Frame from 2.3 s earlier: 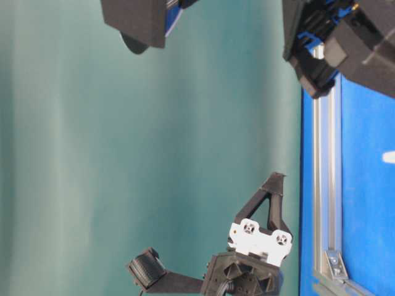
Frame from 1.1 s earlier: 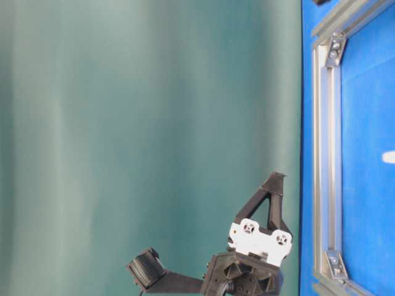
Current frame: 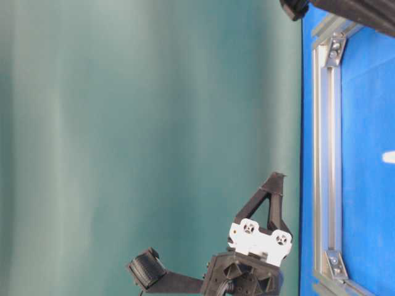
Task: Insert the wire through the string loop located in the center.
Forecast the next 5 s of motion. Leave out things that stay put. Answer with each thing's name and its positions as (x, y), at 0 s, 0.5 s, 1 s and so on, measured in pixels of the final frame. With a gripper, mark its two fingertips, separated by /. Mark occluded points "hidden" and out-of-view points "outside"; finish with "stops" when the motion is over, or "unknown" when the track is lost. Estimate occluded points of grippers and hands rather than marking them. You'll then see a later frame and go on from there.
left gripper: (282, 175)/(284, 176) (282, 175)/(284, 176) (282, 175)/(284, 176) (282, 175)/(284, 176) (282, 175)/(284, 176) (282, 175)/(284, 176) (282, 175)/(284, 176) (282, 175)/(284, 176) (288, 176)/(290, 177) (322, 197)/(324, 198) (347, 212)/(353, 215)

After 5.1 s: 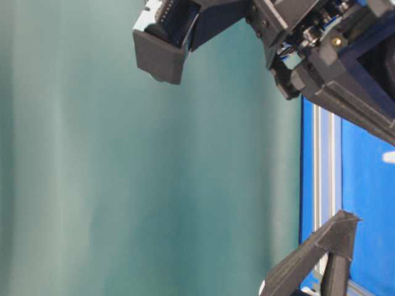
left gripper: (352, 214)/(358, 218) (355, 216)/(376, 229) (358, 215)/(387, 233) (390, 207)/(394, 224) outside outside outside outside outside outside outside

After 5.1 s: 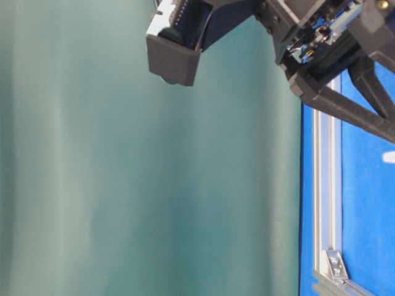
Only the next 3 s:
right gripper: outside outside outside outside (359, 145)/(394, 125) (300, 141)/(338, 122) (300, 141)/(338, 121)

